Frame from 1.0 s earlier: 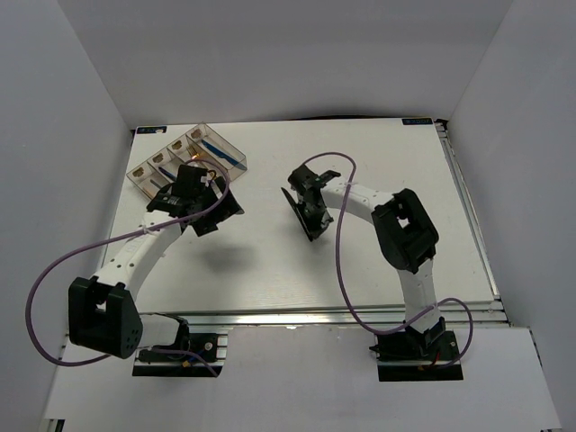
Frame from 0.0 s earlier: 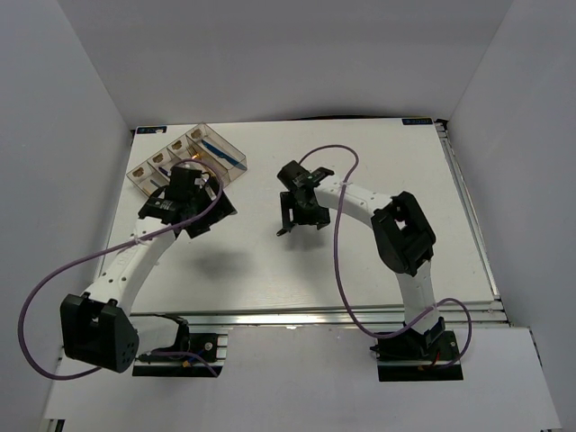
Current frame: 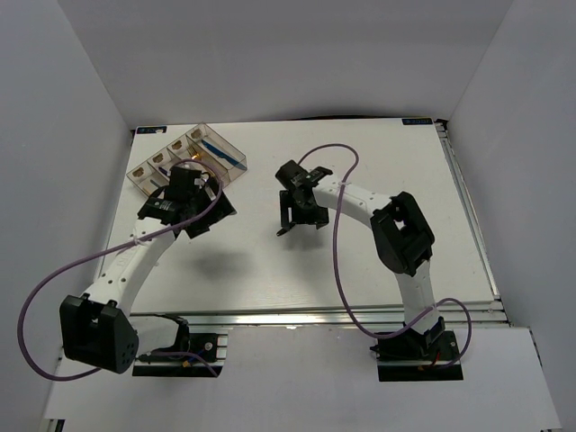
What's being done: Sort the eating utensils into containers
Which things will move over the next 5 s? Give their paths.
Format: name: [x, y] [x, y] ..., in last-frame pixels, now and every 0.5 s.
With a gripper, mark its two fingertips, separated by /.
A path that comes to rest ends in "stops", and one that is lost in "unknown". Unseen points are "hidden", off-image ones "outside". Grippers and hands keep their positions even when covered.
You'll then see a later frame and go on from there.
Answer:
black knife: [302, 219] [302, 217] [301, 216] [300, 214] [301, 215] [301, 215] [301, 216] [302, 222] [304, 233] [301, 236] [294, 237]
robot's left gripper: [209, 227]/[234, 211] [205, 231]/[230, 217] [203, 231]/[230, 218] [203, 230]/[229, 217] [202, 231]/[229, 217] [202, 232]/[229, 217] [202, 232]/[229, 218] [204, 234]/[230, 219] [234, 233]/[251, 214] [262, 239]/[276, 218] [277, 236]/[289, 216]
robot's right gripper: [290, 228]/[316, 227] [282, 223]/[306, 229] [292, 236]/[315, 239] [296, 225]/[312, 224] [304, 228]/[310, 227] [304, 229]/[311, 229] [306, 231]/[309, 231] [306, 234]/[310, 233] [311, 245]/[314, 244] [307, 246]/[311, 245] [299, 245]/[303, 244]

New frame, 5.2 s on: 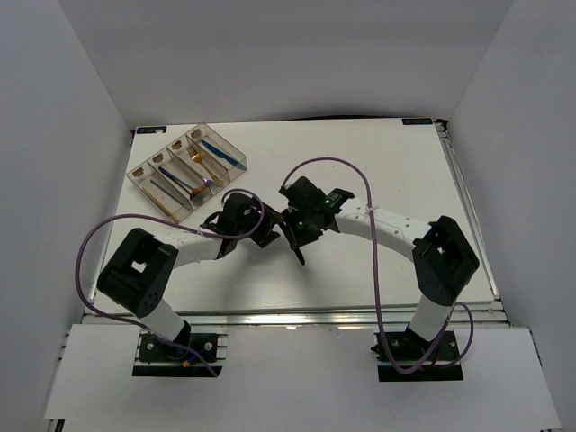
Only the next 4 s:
black knife: [291, 237] [287, 228] [235, 162] [222, 149] stops
robot's left gripper: [280, 233]/[288, 218] [282, 214]/[282, 214] [225, 142]/[225, 142] [210, 142]/[210, 142] [208, 142]/[211, 135] [202, 135]/[211, 118] [171, 141]/[196, 123] [122, 226]/[154, 205] [113, 243]/[145, 221]
robot's right gripper: [293, 246]/[297, 244] [278, 239]/[299, 233] [307, 218]/[335, 214] [321, 243]/[349, 239] [320, 249]/[348, 247] [317, 245]/[344, 241] [336, 211]/[368, 206] [370, 220]/[403, 219] [367, 230]/[400, 228]

